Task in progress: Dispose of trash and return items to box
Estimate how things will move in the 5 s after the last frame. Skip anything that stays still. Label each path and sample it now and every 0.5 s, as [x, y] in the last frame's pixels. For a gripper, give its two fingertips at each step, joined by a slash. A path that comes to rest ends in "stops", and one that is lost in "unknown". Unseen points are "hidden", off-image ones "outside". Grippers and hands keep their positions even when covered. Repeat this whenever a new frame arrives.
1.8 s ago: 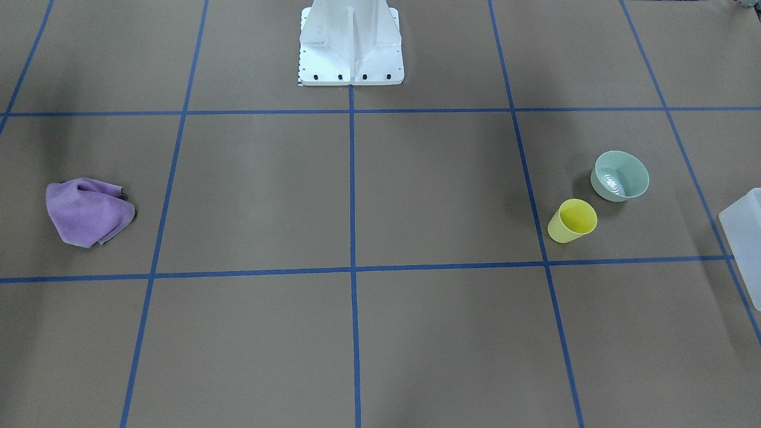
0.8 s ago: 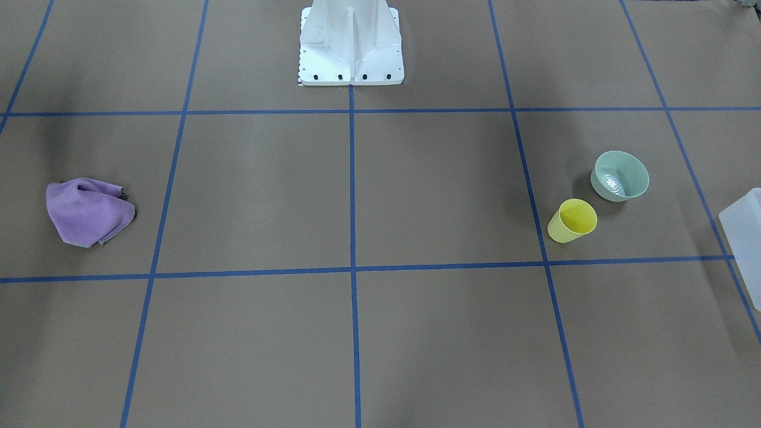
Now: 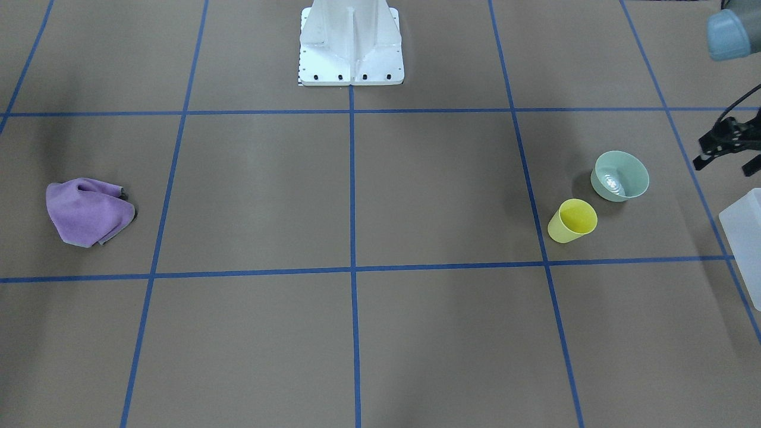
robot's left gripper: [745, 172]/[699, 166] [655, 200]/[612, 194] [634, 212]/[592, 206] [619, 215]/[580, 210] [613, 218]/[577, 214] [601, 221]/[583, 218] [590, 219]/[588, 219] [597, 214]/[595, 214] [731, 218]/[730, 217] outside outside

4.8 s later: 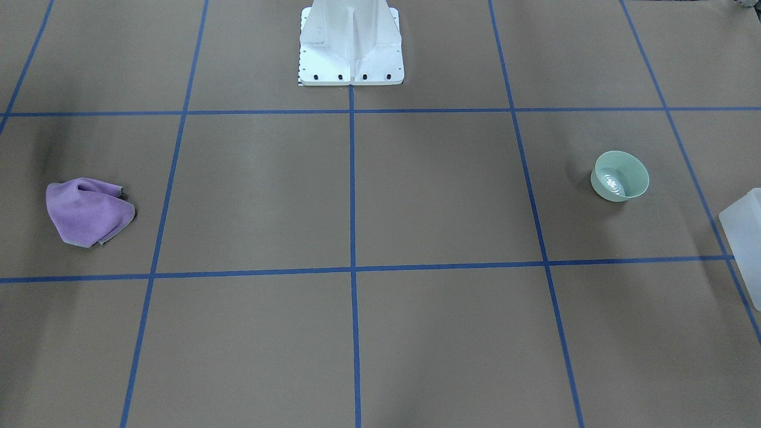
robot's left gripper: outside outside outside outside outside [738, 170]/[700, 168] [689, 174]/[654, 173] [679, 189]/[647, 187] [674, 187]/[642, 185] [663, 181]/[632, 177] [649, 182]/[627, 179]
robot's right gripper: outside outside outside [0, 177]/outside [1, 176]/outside [5, 175]/outside [9, 175]/outside [12, 175]/outside stops

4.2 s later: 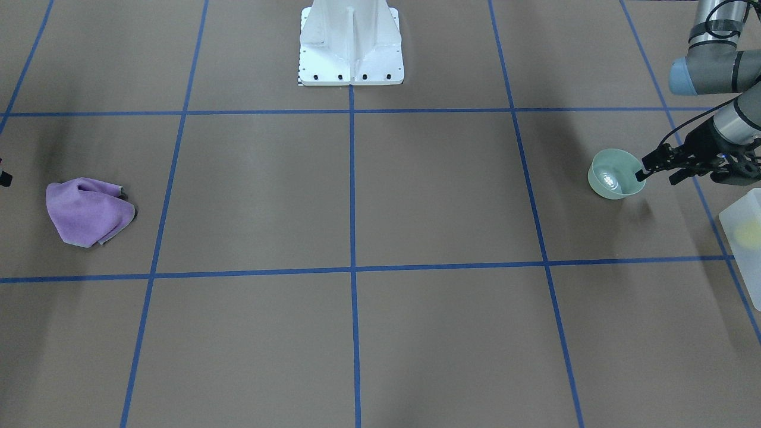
pale green bowl: [617, 174] [611, 170] [606, 166] [602, 163] hidden hidden hidden hidden hidden hidden hidden
robot's left gripper: [669, 182]/[637, 178] [658, 182]/[627, 178] [639, 181]/[629, 179] [622, 164]/[621, 164] [671, 170]/[671, 170] outside outside outside outside outside outside

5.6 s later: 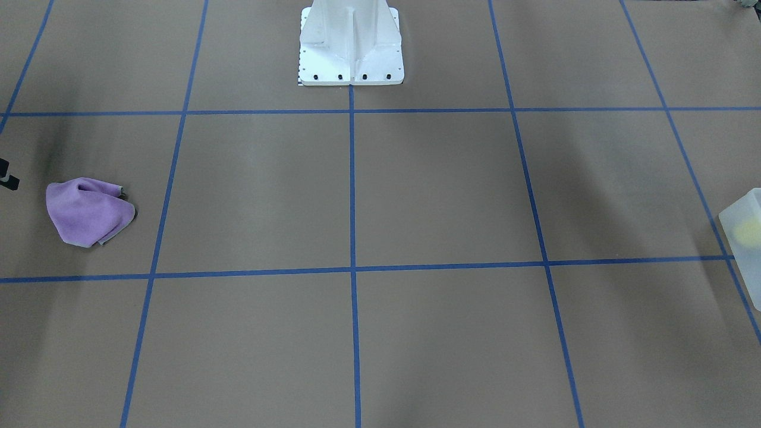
purple cloth: [88, 212] [88, 212] [88, 212] [88, 212] [67, 212] [48, 213] hidden hidden hidden hidden hidden
robot's left gripper: outside outside outside/[727, 185] [748, 173]/[713, 179] [744, 173]/[709, 179] stops
robot's right gripper: [21, 179]/outside [42, 175]/outside [88, 178]/[46, 182] [104, 182]/[62, 187] [93, 186]/[83, 188] [11, 180]/[9, 181] outside outside outside outside outside

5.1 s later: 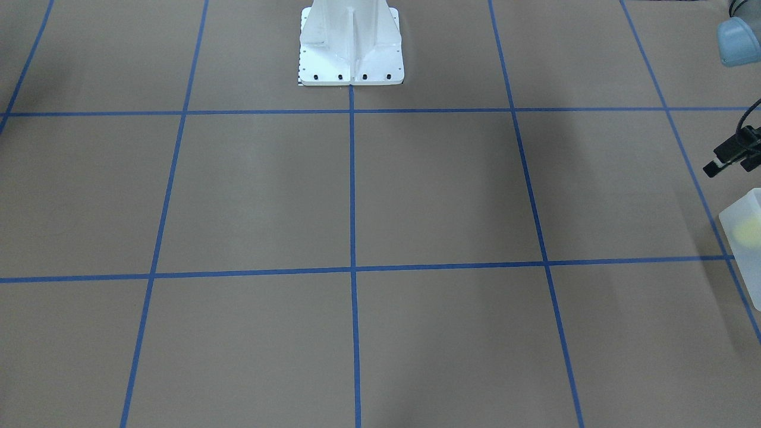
robot's left gripper: [742, 170]/[707, 174] outside/[731, 166] outside/[757, 156] outside outside outside outside outside outside stops

